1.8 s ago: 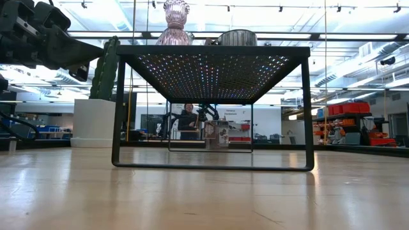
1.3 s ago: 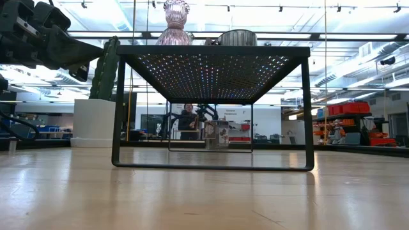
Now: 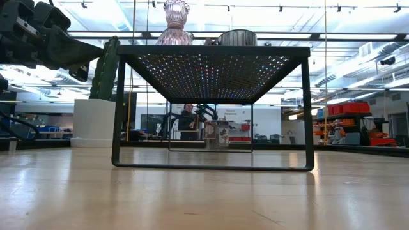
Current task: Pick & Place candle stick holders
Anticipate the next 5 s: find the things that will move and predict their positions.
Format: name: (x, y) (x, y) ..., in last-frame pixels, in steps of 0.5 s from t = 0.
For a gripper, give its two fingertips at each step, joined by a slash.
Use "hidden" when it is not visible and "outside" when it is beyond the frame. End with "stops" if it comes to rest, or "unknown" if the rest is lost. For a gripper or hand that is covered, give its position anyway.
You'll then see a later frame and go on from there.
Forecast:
large ribbed silver candle holder with orange tag: hidden hidden hidden (348, 4) (297, 8) (306, 1) (270, 0) (242, 20) (239, 31) (242, 38) (243, 39)
robot's right gripper: outside outside outside/(373, 2) outside/(303, 7) outside/(274, 19) outside outside (238, 1)/(234, 27) (237, 20)/(233, 41) (237, 20)/(233, 41) (243, 18)/(236, 43)

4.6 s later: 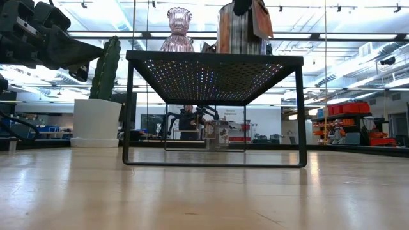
robot's right gripper: (237, 21)/(233, 41) (243, 18)/(236, 43) (244, 11)/(235, 37) outside/(244, 12) outside/(269, 20) (303, 38)/(295, 54) (301, 69)/(295, 79) (299, 91)/(294, 97) (299, 104)/(298, 105) (288, 105)/(288, 105) (287, 97)/(287, 98)

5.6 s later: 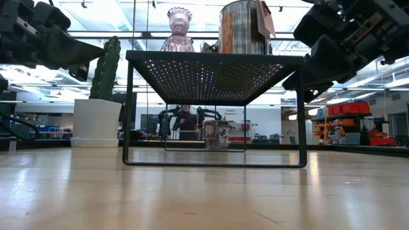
robot's right gripper: (288, 86)/(288, 86) (295, 84)/(295, 84) (290, 96)/(290, 96) (307, 108)/(307, 108) (293, 86)/(293, 86) (274, 59)/(274, 59) (262, 34)/(262, 34) (248, 24)/(248, 24) (236, 43)/(236, 43) (244, 57)/(245, 57) (242, 52)/(243, 52)

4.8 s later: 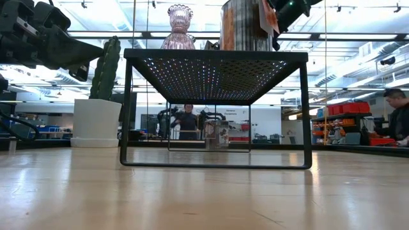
robot's right gripper: (244, 55)/(244, 55) (240, 45)/(241, 45) (233, 39)/(233, 40) (223, 57)/(225, 59) (215, 65)/(220, 69) (219, 69)/(228, 75) (220, 70)/(231, 77) (222, 72)/(233, 78) (222, 72)/(233, 78) (223, 73)/(234, 79) (220, 82)/(228, 91)

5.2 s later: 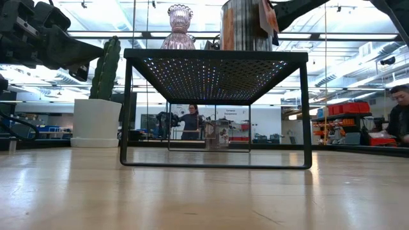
robot's right gripper: (220, 86)/(227, 94) (218, 93)/(224, 100) (217, 97)/(223, 103) (215, 84)/(222, 93) (213, 108)/(221, 114) (210, 117)/(219, 121) (212, 121)/(220, 122) (212, 119)/(219, 121) (211, 119)/(220, 118) (212, 123)/(219, 124) (212, 125)/(220, 127)

